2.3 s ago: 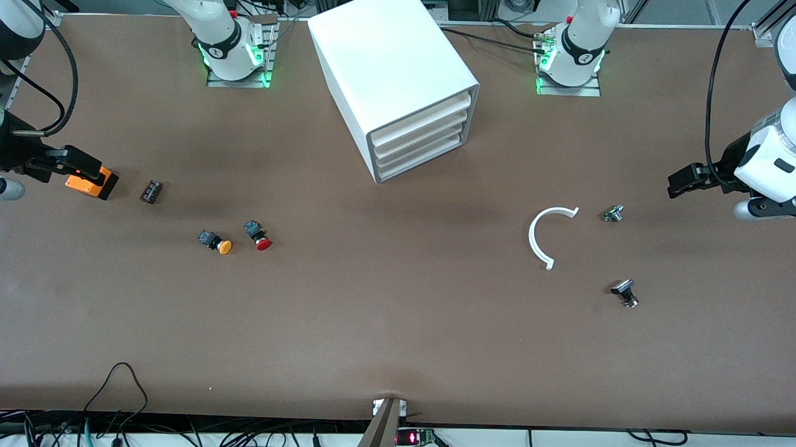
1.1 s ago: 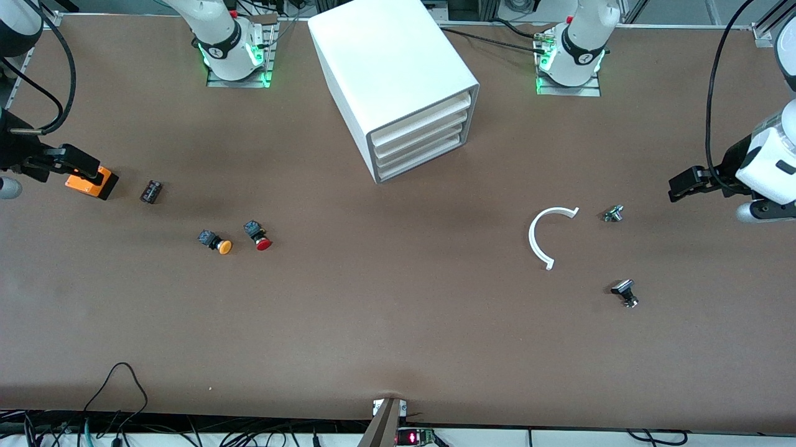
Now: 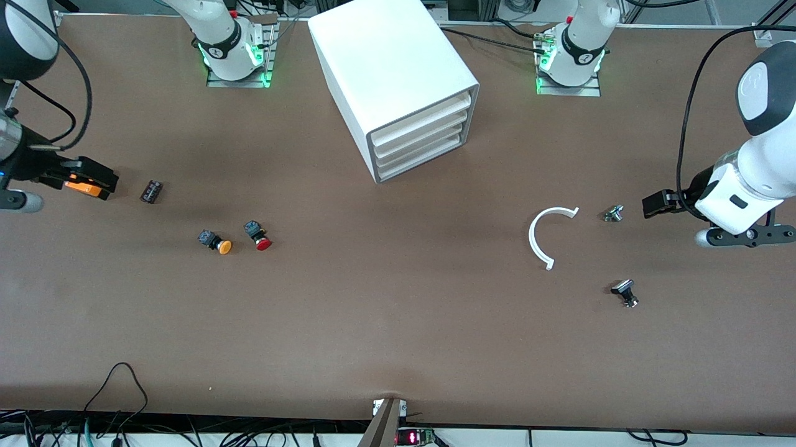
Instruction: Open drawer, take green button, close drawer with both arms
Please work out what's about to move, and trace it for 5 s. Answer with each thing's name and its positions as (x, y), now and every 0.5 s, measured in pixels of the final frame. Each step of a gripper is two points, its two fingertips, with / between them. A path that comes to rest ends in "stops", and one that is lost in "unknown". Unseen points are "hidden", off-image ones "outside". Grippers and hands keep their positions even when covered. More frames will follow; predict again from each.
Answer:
white drawer: (402, 113) (402, 113) (402, 113) (402, 113) (402, 113) (402, 113) (402, 113) (402, 113) (402, 113) (405, 118) (434, 166)
robot's left gripper: (647, 213)/(693, 211) (645, 213)/(691, 210) (593, 211)/(624, 221) (528, 189)/(546, 202) (484, 168)/(493, 183) (452, 150)/(457, 161) (444, 145)/(450, 156) (433, 134)/(438, 144) (429, 132)/(433, 139) (435, 142)/(436, 143) (469, 189)/(470, 190)
robot's right gripper: (65, 185)/(113, 188) (93, 195)/(140, 196) (94, 195)/(140, 196) (113, 199)/(159, 198) (119, 204)/(165, 197) (150, 210)/(193, 200) (199, 224)/(238, 209) (235, 242)/(268, 217) (266, 239)/(296, 209) (276, 238)/(304, 207) (299, 233)/(326, 200)

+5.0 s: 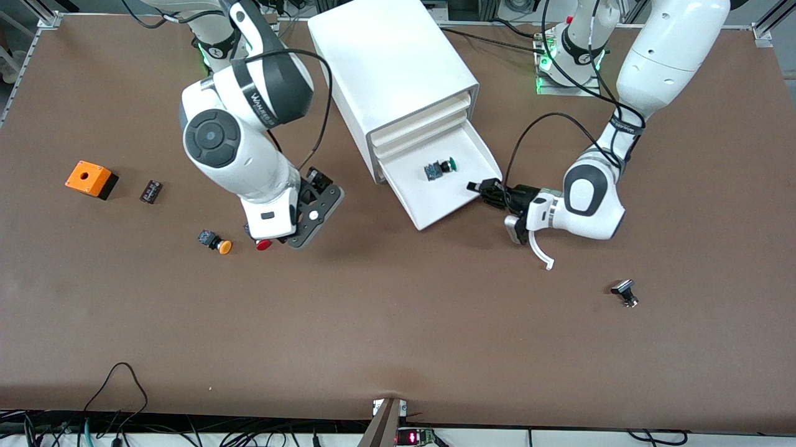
green push button: (439, 169) (444, 180) (445, 183) (445, 183) (445, 183) (445, 183) (445, 183) (445, 183) (445, 183) (447, 183) (421, 211)
robot's left gripper: (468, 187)/(468, 189) (474, 206)/(480, 213) (489, 224)/(505, 242) (561, 246)/(588, 270) (664, 211)/(704, 239) (679, 185)/(733, 197) (683, 188)/(736, 194) stops
robot's right gripper: (297, 233)/(324, 200) (342, 227)/(363, 192) (393, 204)/(406, 168) (418, 190)/(419, 155) (439, 201)/(435, 169) (441, 206)/(434, 176) (440, 206)/(433, 176) (440, 204)/(434, 179) (439, 200)/(436, 187) (442, 199)/(440, 185) (420, 218)/(421, 203)

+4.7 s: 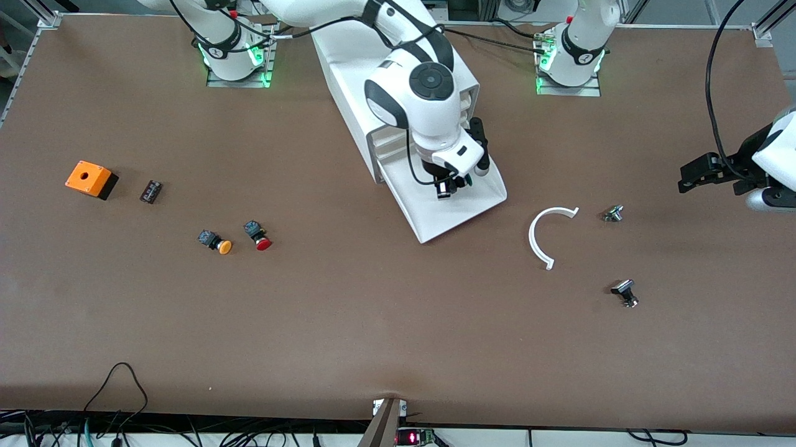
green push button: (450, 183) (393, 237) (336, 274) (305, 269) (306, 261) stops
robot's left gripper: (682, 188)/(733, 190) (682, 188)/(733, 190) (682, 188)/(733, 190) (680, 188)/(731, 190) (679, 189)/(730, 191) (677, 197)/(727, 199) (674, 202)/(723, 204) (653, 217)/(700, 220) (601, 232)/(640, 228) (538, 240)/(572, 229) (489, 246)/(518, 231)
robot's right gripper: (443, 198)/(441, 184) (383, 249)/(386, 233) (313, 283)/(322, 267) (282, 273)/(292, 260) (288, 262)/(298, 251) (281, 258)/(306, 232) (264, 234)/(294, 205) (269, 201)/(308, 184) (159, 214)/(200, 211) (71, 172)/(119, 170) (45, 163)/(95, 168)

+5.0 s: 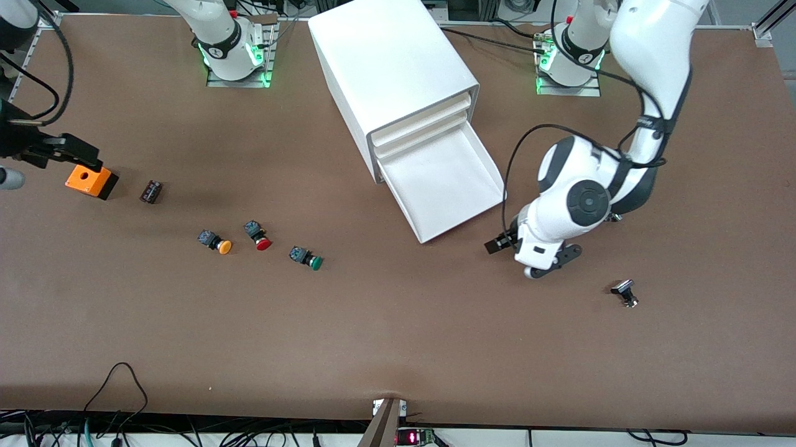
white drawer: (439, 176) (439, 176) (439, 176) (429, 158) (409, 125) (402, 113) stops
robot's left gripper: (491, 246)/(521, 230) (467, 244)/(495, 228) (461, 233)/(490, 219) (449, 213)/(478, 201) (432, 173)/(462, 163) (428, 156)/(458, 147) (430, 159)/(460, 150) (492, 221)/(522, 204) (610, 225)/(641, 208) (674, 189)/(718, 179) (670, 180)/(718, 171)
robot's right gripper: (47, 163)/(97, 168) (35, 153)/(86, 159) (30, 139)/(82, 145) (40, 128)/(89, 136) (56, 134)/(105, 140) (63, 138)/(112, 143) (65, 140)/(114, 143) stops

